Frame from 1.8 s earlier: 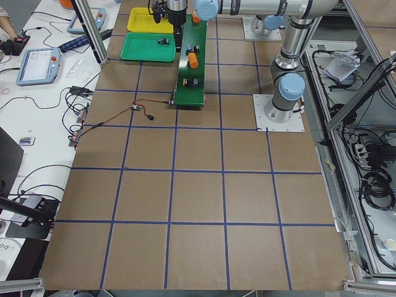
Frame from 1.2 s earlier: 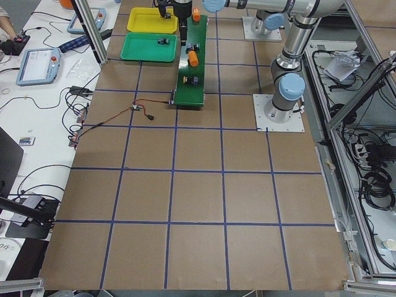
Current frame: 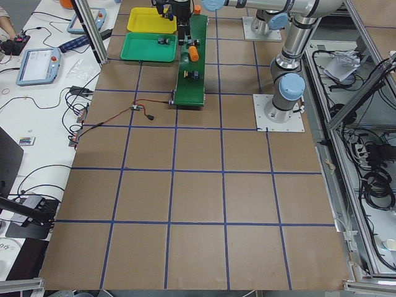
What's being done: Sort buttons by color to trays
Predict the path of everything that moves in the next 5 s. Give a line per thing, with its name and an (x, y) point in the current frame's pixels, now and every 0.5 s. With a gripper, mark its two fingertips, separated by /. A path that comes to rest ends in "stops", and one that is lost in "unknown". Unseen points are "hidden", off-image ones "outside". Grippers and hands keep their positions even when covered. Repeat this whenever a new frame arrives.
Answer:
green push button: (193, 43) (187, 38) (181, 34) (175, 29) (168, 35) (161, 42) (157, 46) stops
yellow push button: (191, 74) (191, 72) (192, 70) (192, 68) (192, 66) (192, 64) (192, 62) (192, 61) (192, 59) (193, 57) (193, 54)
orange cylinder: (193, 53) (193, 51) (193, 50) (194, 48) (194, 46) (194, 44) (194, 43) (194, 41) (194, 39) (195, 37) (195, 36)
robot's right gripper: (190, 40)/(190, 32) (193, 43)/(193, 35) (192, 41)/(192, 37) (171, 32)/(172, 29) (156, 40)/(156, 36) (156, 42)/(157, 36) (166, 25)/(168, 17) (182, 8)/outside (185, 10)/(186, 1) (184, 14)/(186, 6) (183, 15)/(185, 7)

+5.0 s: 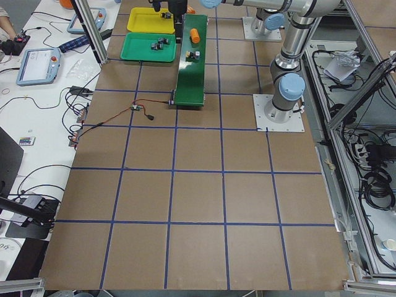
yellow push button: (193, 54) (193, 53) (194, 51) (194, 49) (194, 47) (194, 46) (194, 43) (194, 41) (194, 40) (193, 37) (190, 34)
orange cylinder: (195, 36) (195, 34) (195, 32) (195, 31) (195, 29) (196, 27) (196, 25) (196, 23) (196, 22) (196, 20) (196, 19)
robot's right gripper: (183, 15)/(185, 7) (183, 15)/(185, 7) (183, 15)/(185, 7) (183, 15)/(185, 7) (184, 15)/(185, 7) (184, 16)/(186, 8) (186, 19)/(187, 11) (189, 27)/(190, 19) (193, 35)/(193, 26) (194, 39)/(195, 31) (195, 39)/(195, 35)

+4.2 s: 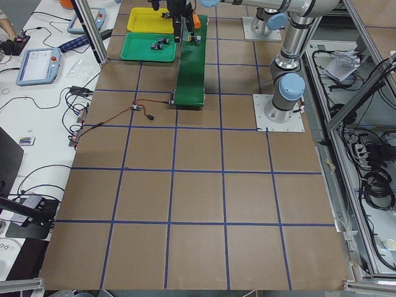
yellow push button: (194, 39) (192, 36) (189, 33) (183, 28) (174, 22) (165, 16) stops
orange cylinder: (196, 22) (196, 20) (196, 18) (196, 16) (197, 15) (197, 13) (197, 11) (199, 10) (202, 11) (206, 11) (209, 12)
robot's right gripper: (194, 37)/(194, 28) (195, 40)/(195, 32) (193, 38)/(193, 34) (183, 27)/(183, 24) (174, 20)/(175, 17) (163, 18)/(164, 14) (164, 16)/(164, 13) (168, 8)/outside outside (193, 1)/outside outside

